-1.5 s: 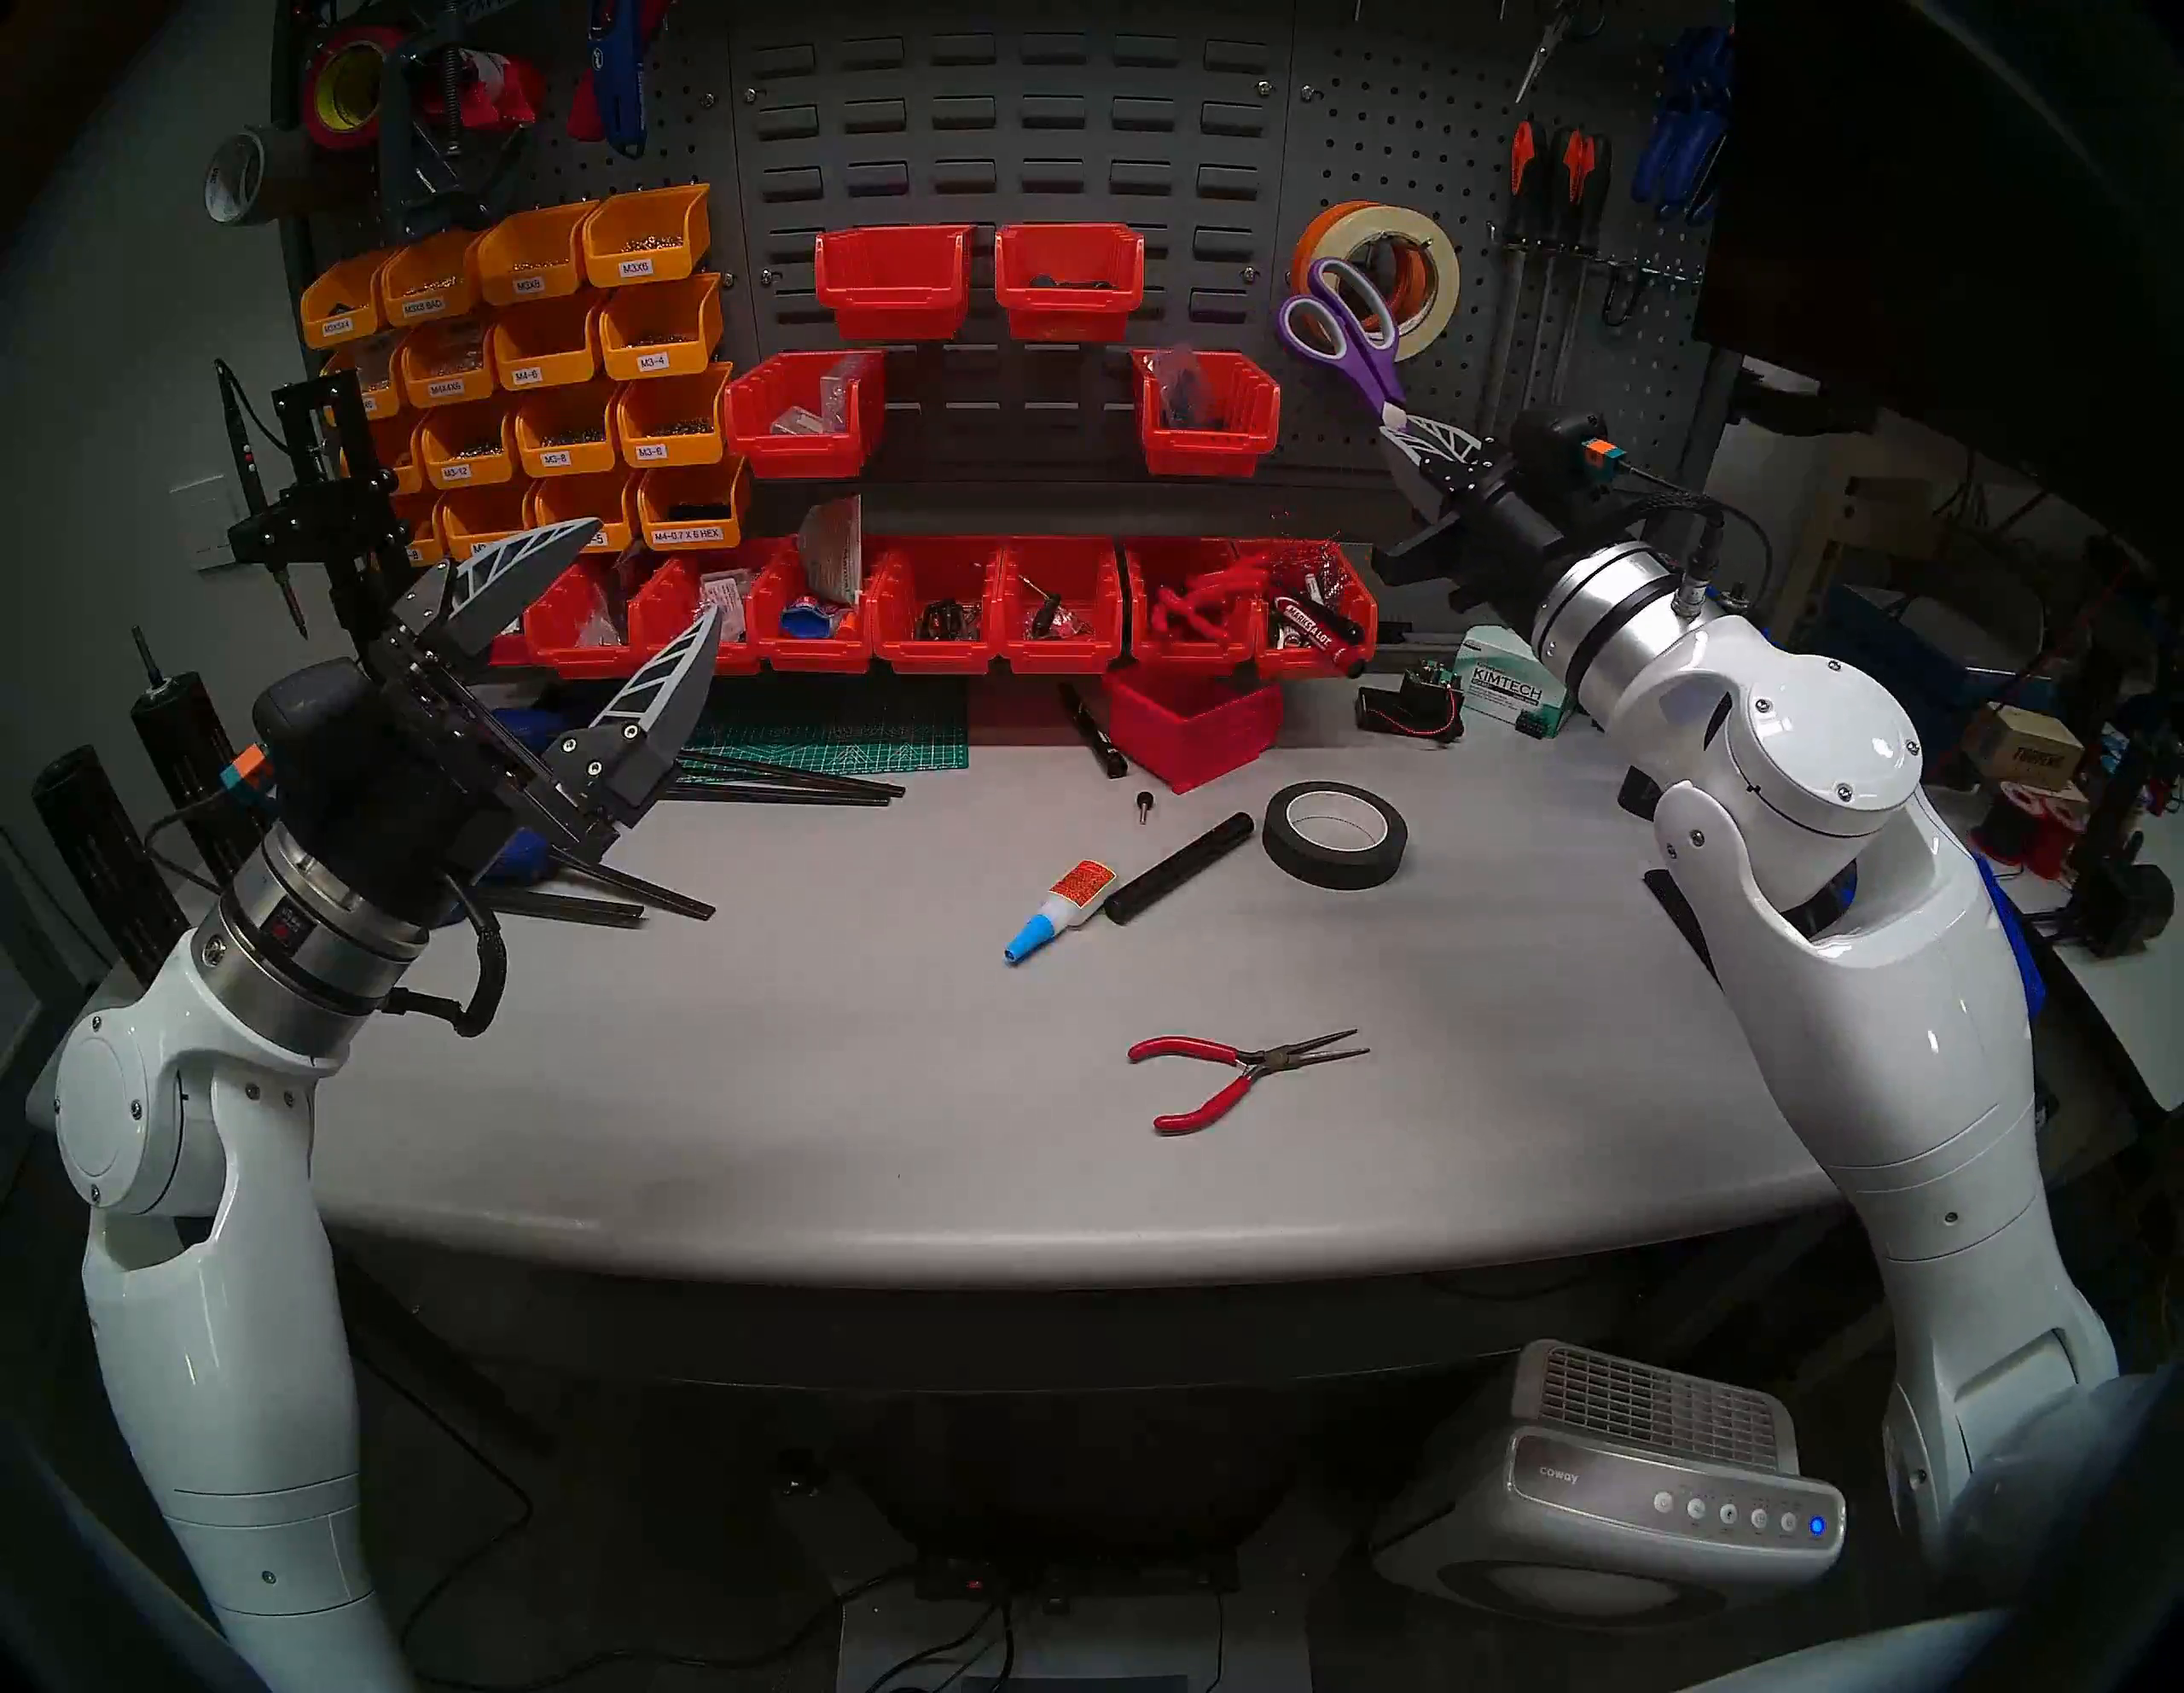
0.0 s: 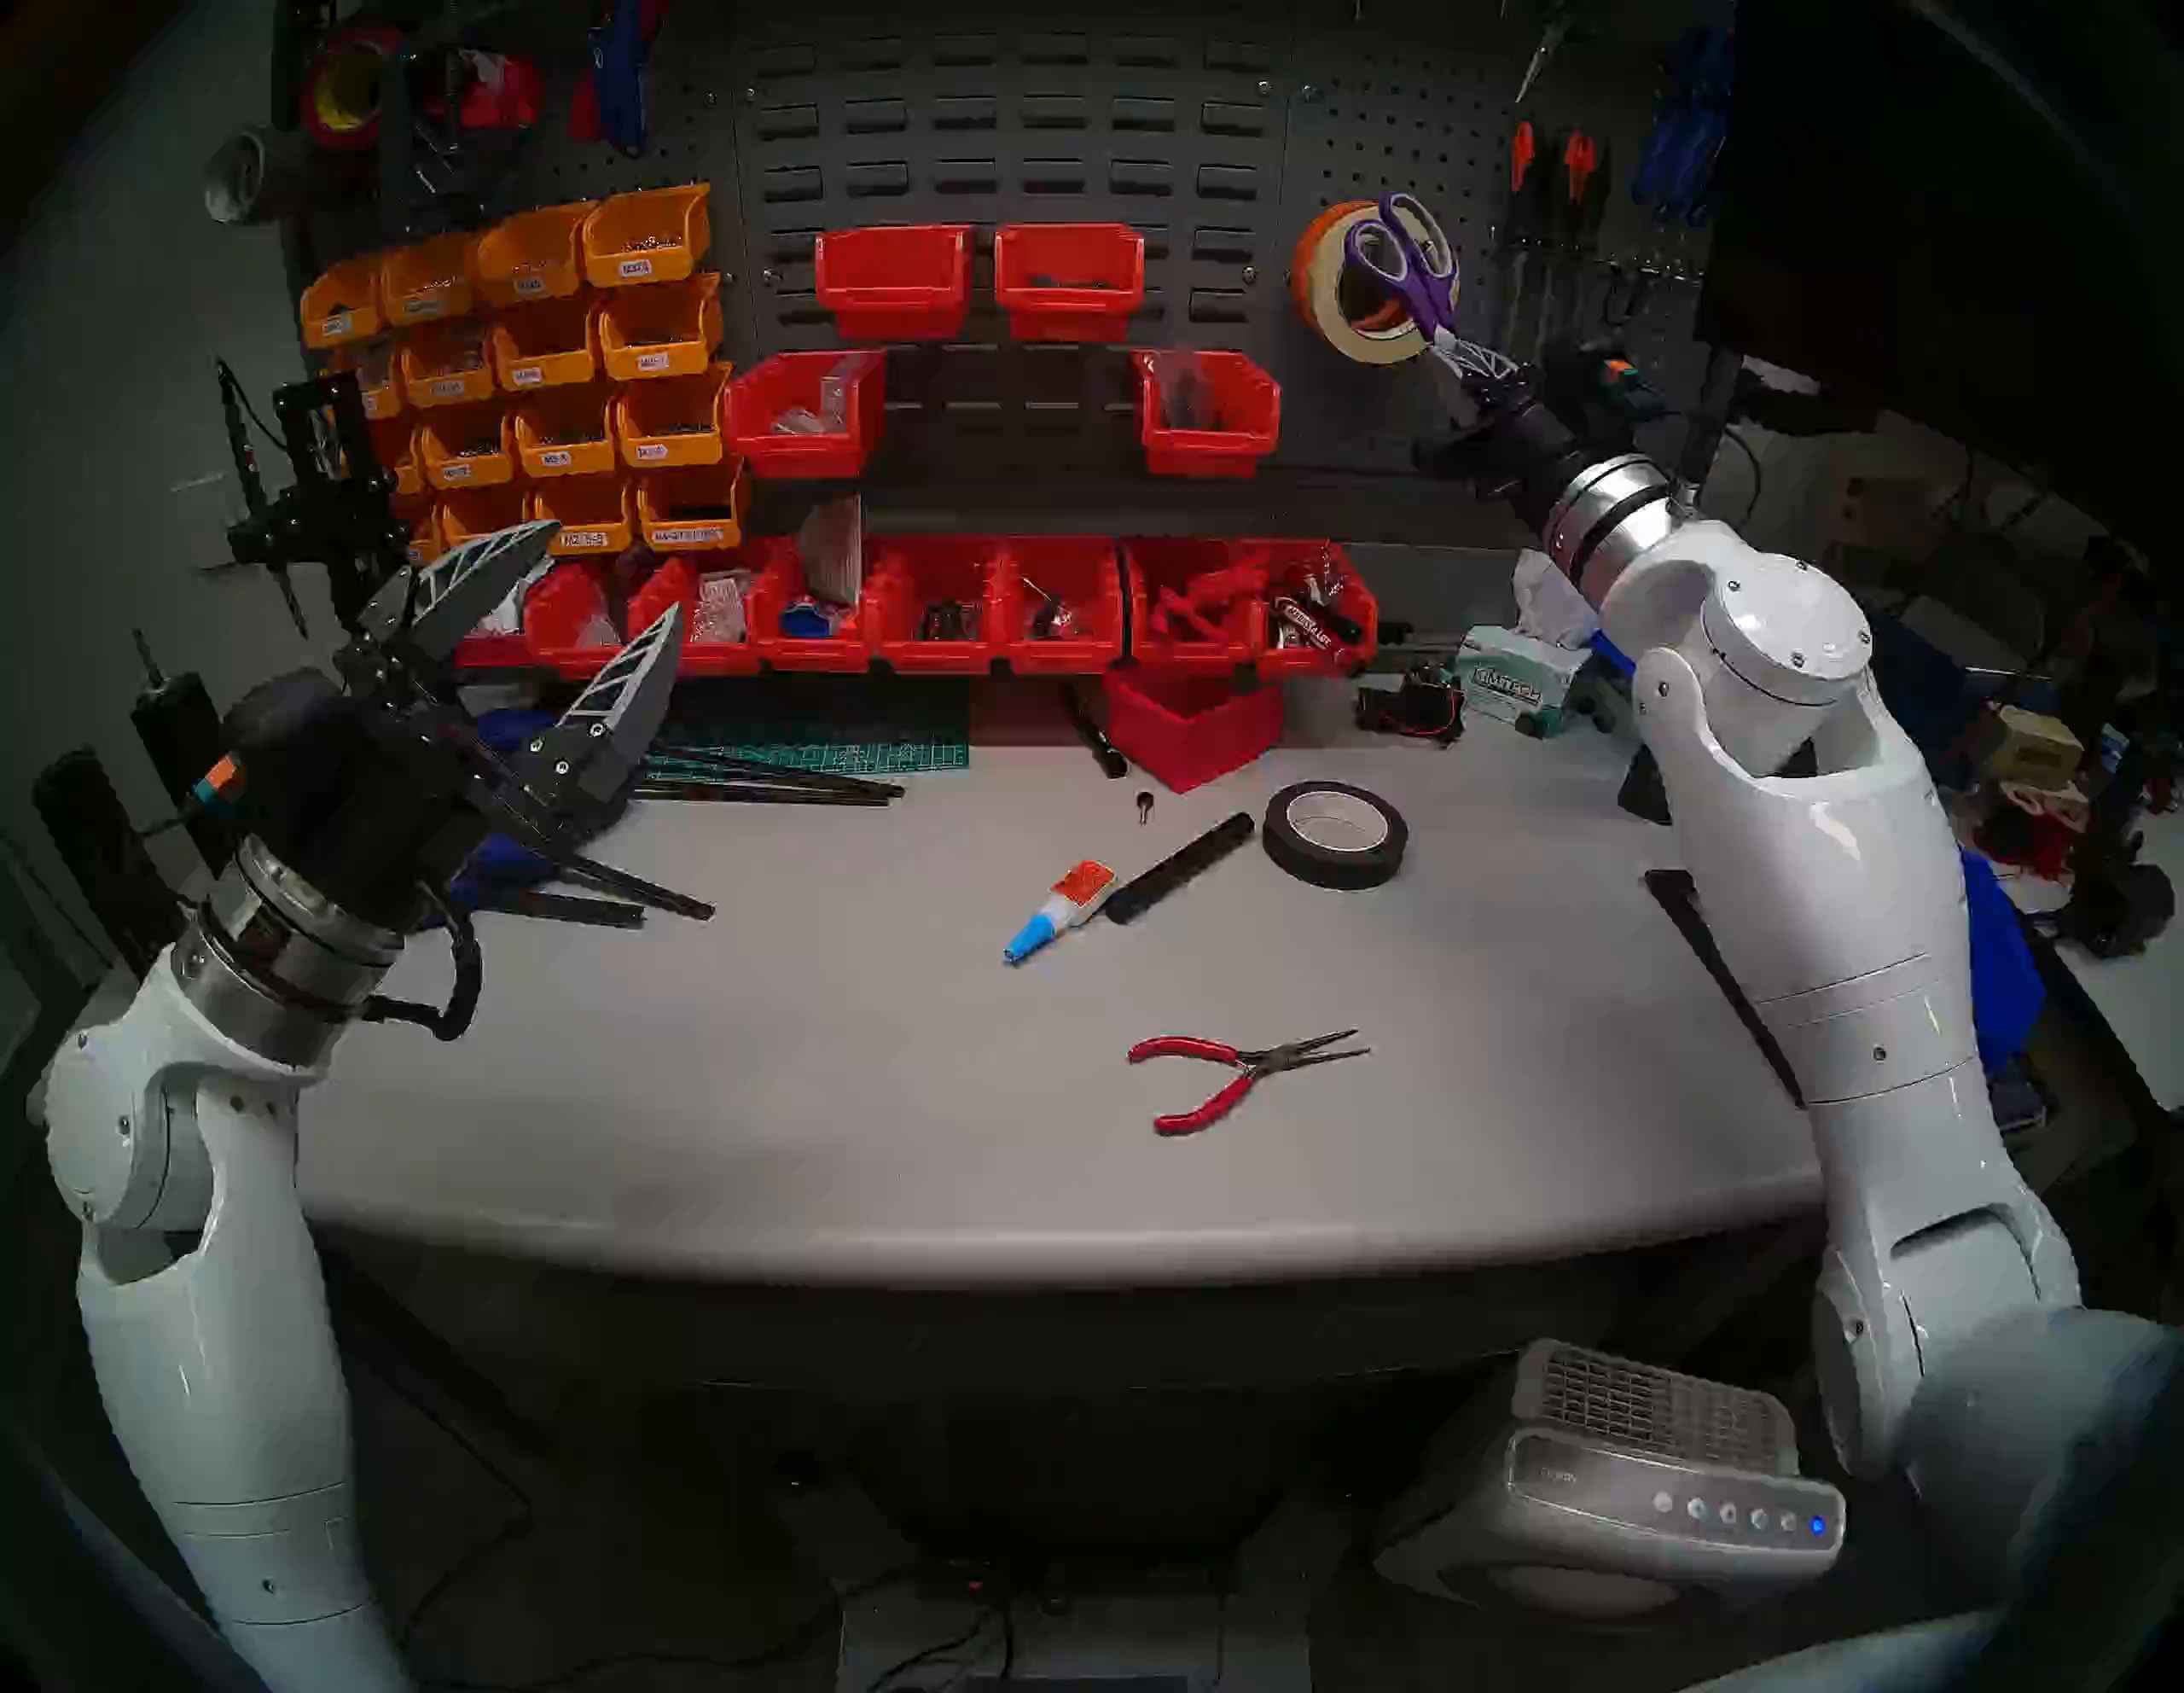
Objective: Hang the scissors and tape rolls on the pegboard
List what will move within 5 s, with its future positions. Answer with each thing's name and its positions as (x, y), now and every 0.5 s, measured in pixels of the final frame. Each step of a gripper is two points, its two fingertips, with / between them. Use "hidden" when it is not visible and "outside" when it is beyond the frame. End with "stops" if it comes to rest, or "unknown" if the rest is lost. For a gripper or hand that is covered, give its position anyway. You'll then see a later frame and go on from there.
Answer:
purple-handled scissors: (1423, 294) (1402, 305) (1393, 295) (1387, 308) (1378, 325) (1374, 328) (1367, 329) stops
robot's left gripper: (489, 588)/(608, 677) (482, 584)/(599, 671) (474, 584)/(591, 671) (484, 581)/(600, 667) (486, 574)/(603, 659) (491, 571)/(609, 656) (492, 566)/(611, 653) (526, 577)/(645, 663) (527, 578)/(651, 655) (514, 593)/(641, 653) (551, 622)/(668, 673)
robot's right gripper: (1481, 383)/(1478, 383) (1458, 379)/(1455, 379) (1448, 370)/(1445, 371) (1439, 388)/(1436, 388) (1424, 403)/(1422, 404) (1432, 407)/(1409, 413) (1473, 422)/(1381, 444) (1452, 444)/(1361, 467) (1413, 474)/(1321, 507) (1389, 555)/(1293, 589) (1411, 602)/(1307, 634)

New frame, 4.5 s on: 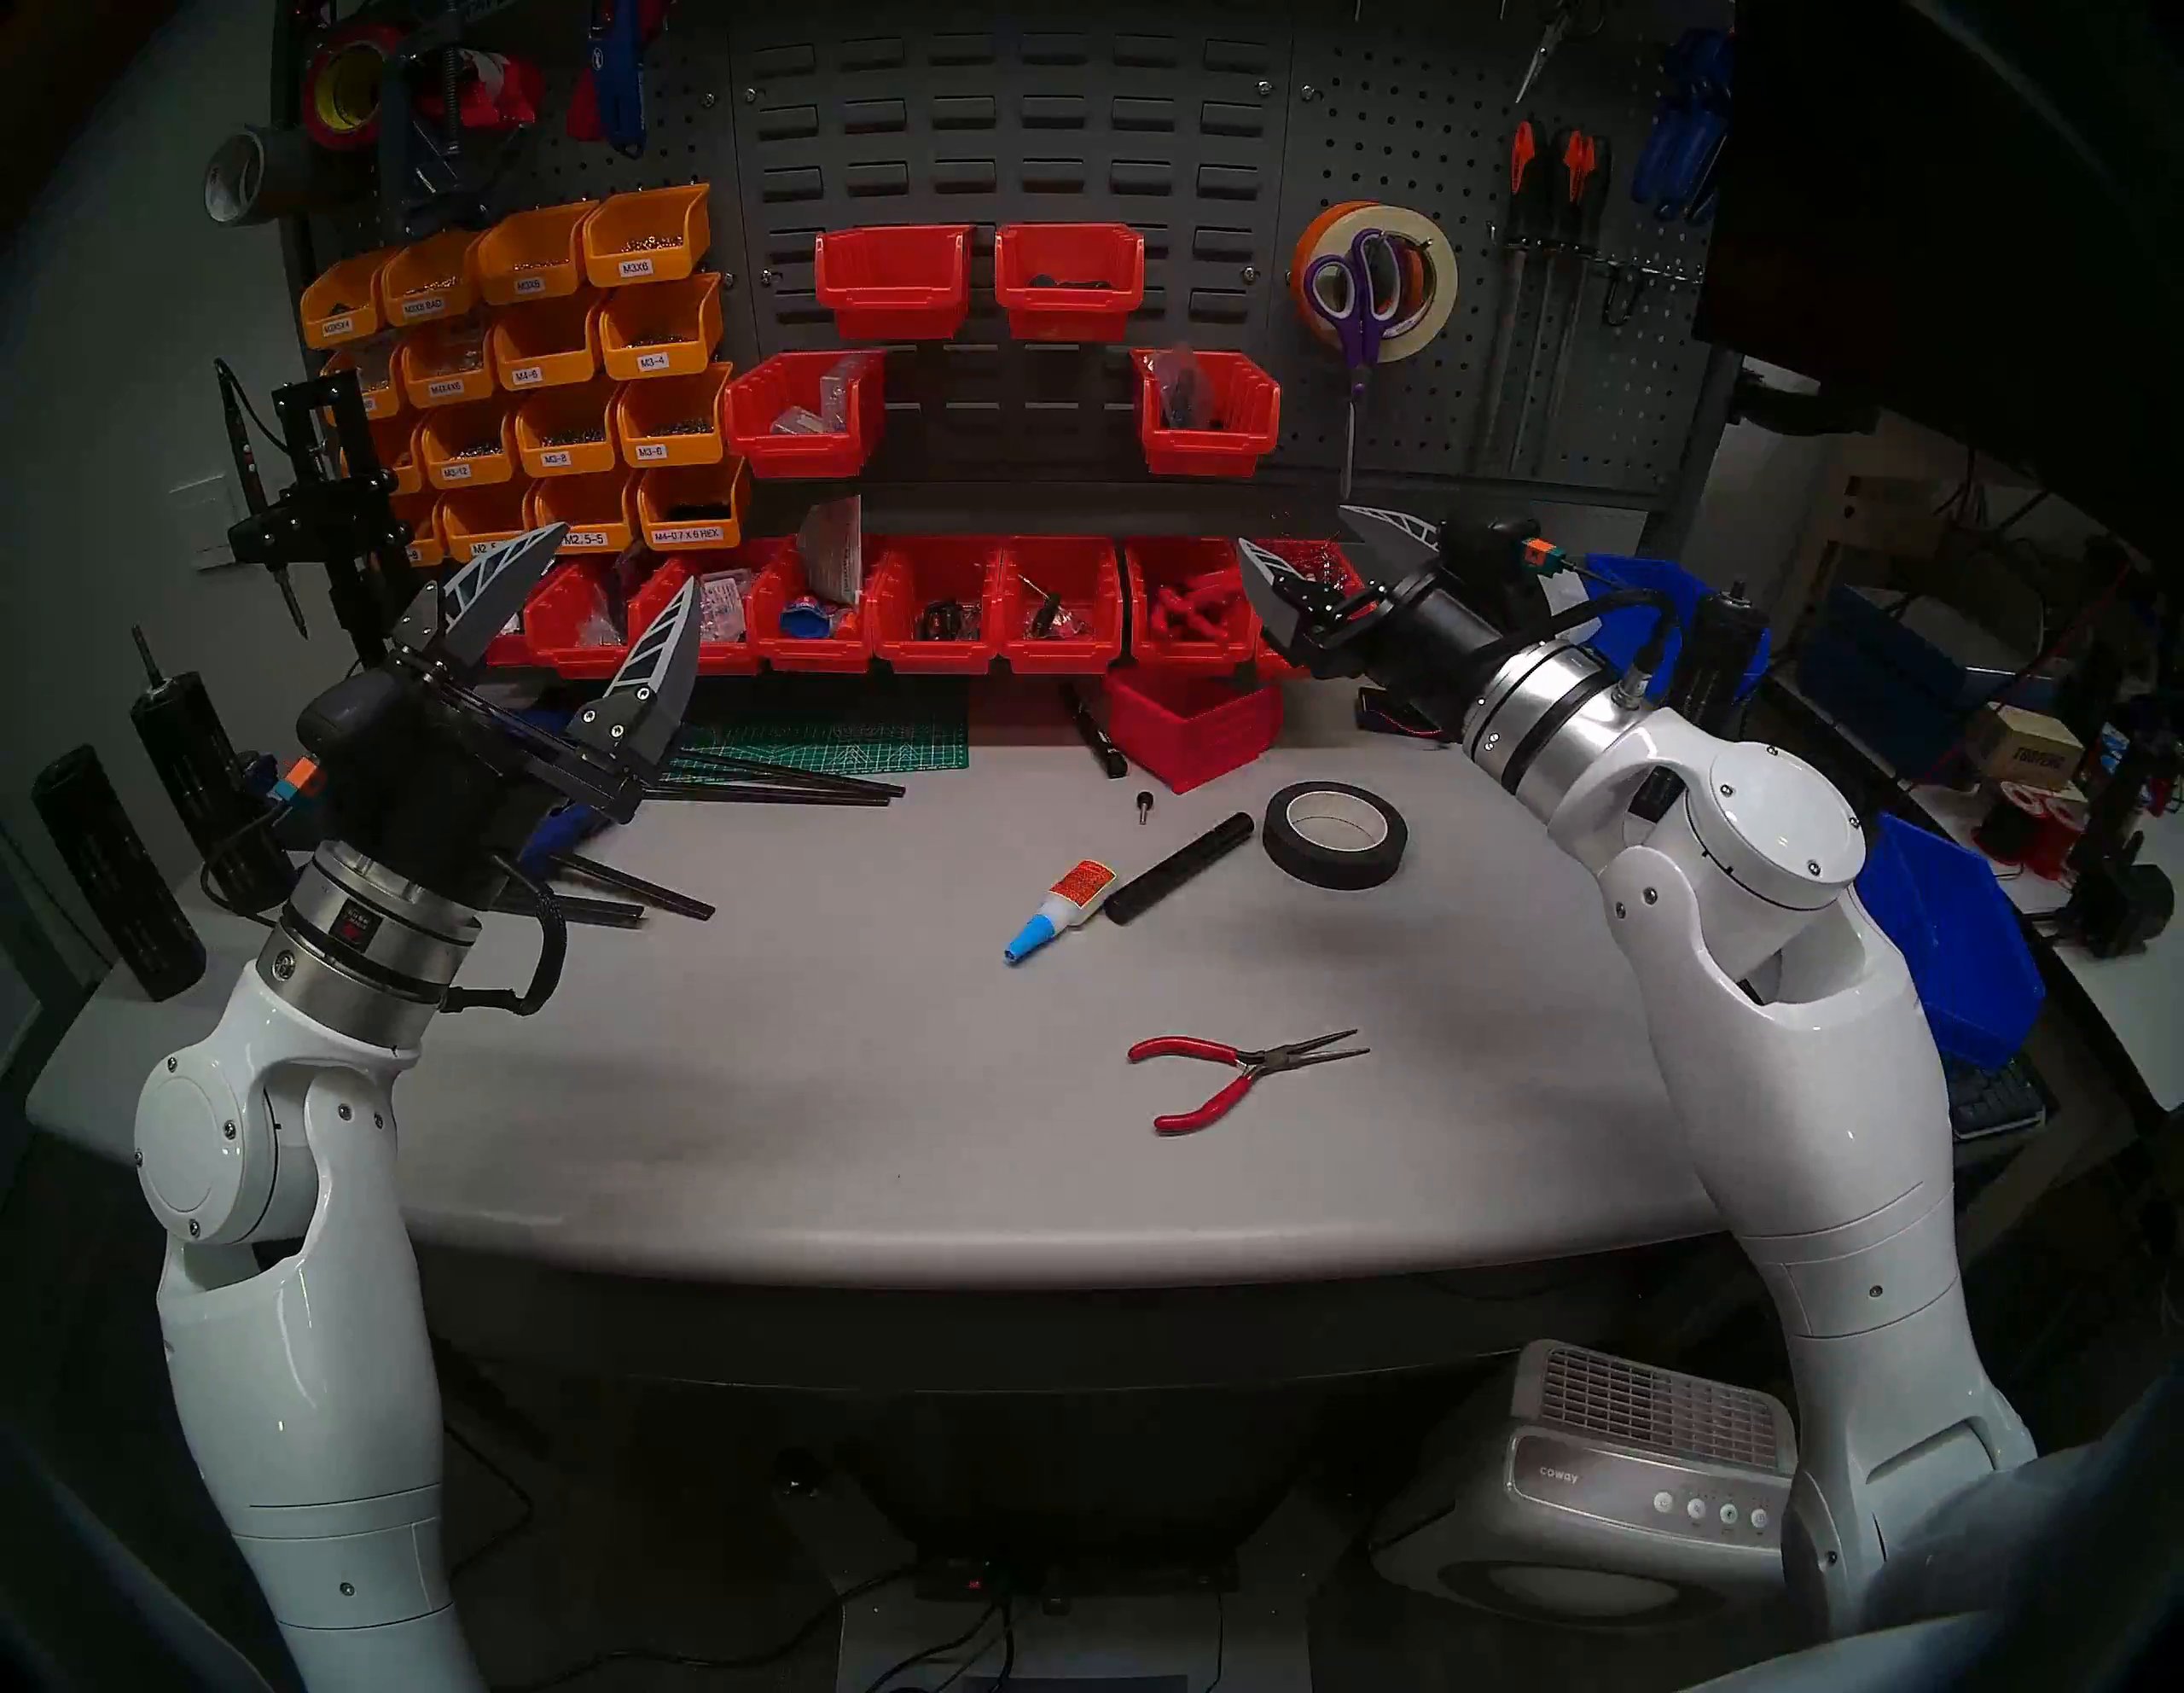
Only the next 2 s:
robot's left gripper: (514, 593)/(641, 653) (551, 622)/(668, 673) (560, 656)/(673, 697) stops
robot's right gripper: (1389, 555)/(1293, 589) (1411, 602)/(1307, 634) (1399, 649)/(1295, 680) (1397, 684)/(1293, 713) (1398, 676)/(1293, 706)

